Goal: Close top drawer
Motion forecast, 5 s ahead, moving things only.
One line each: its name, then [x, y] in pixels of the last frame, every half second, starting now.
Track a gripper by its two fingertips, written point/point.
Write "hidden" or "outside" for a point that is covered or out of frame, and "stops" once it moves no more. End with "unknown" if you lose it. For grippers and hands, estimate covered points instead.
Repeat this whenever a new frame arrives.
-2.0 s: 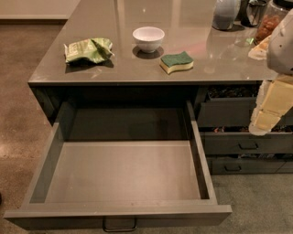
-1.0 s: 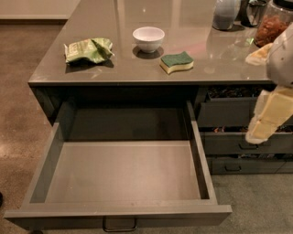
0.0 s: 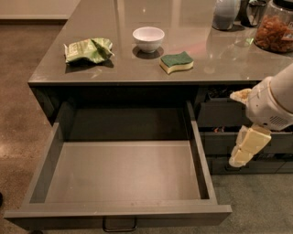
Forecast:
wide gray drawer: [124, 164] [124, 164] [124, 164] [124, 164] [124, 164] [124, 164] [124, 164] [124, 164] [124, 160] [125, 149] [125, 135]
robot gripper: [231, 96]/[234, 165] [222, 110]/[227, 182] [212, 125]/[219, 199] [206, 134]/[213, 206] [205, 139]/[212, 211] [198, 149]/[204, 221] [189, 155]/[196, 224] [184, 160]/[192, 221] [179, 167]/[187, 214] [173, 163]/[176, 198] [158, 132]/[161, 187]

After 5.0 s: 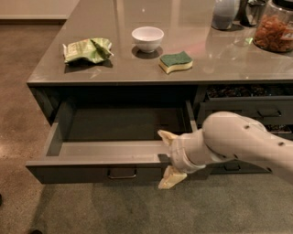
wide gray drawer: [125, 135] [126, 133] [126, 133] [126, 133] [126, 133] [126, 133] [126, 132] [127, 121] [128, 112] stops
robot gripper: [158, 132]/[161, 187] [157, 127]/[165, 192] [165, 125]/[173, 192] [166, 122]/[174, 185] [165, 121]/[171, 183] [166, 115]/[168, 173] [162, 118]/[167, 166] [158, 122]/[159, 142] [154, 115]/[154, 119] [155, 107]/[153, 122] [159, 100]/[156, 138]

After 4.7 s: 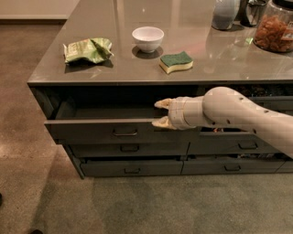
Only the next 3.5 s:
wide gray drawer: [128, 112] [128, 112] [128, 112] [128, 112] [128, 111] [128, 109] [129, 107] [129, 104]
robot gripper: [155, 105]/[152, 123] [161, 98]/[158, 145] [159, 108]/[157, 149] [155, 125]/[154, 141] [154, 126]/[153, 132] [153, 122]/[153, 126] [153, 120]/[153, 128] [157, 110]/[154, 139]

